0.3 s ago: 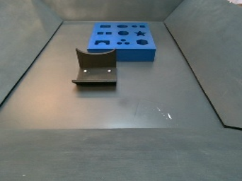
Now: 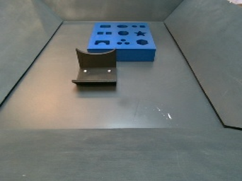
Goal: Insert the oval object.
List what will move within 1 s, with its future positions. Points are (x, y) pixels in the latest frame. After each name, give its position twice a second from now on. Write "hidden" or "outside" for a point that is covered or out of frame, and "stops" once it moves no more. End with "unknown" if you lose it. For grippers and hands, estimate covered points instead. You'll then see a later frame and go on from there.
light blue oval peg: hidden (123, 2) (123, 9)

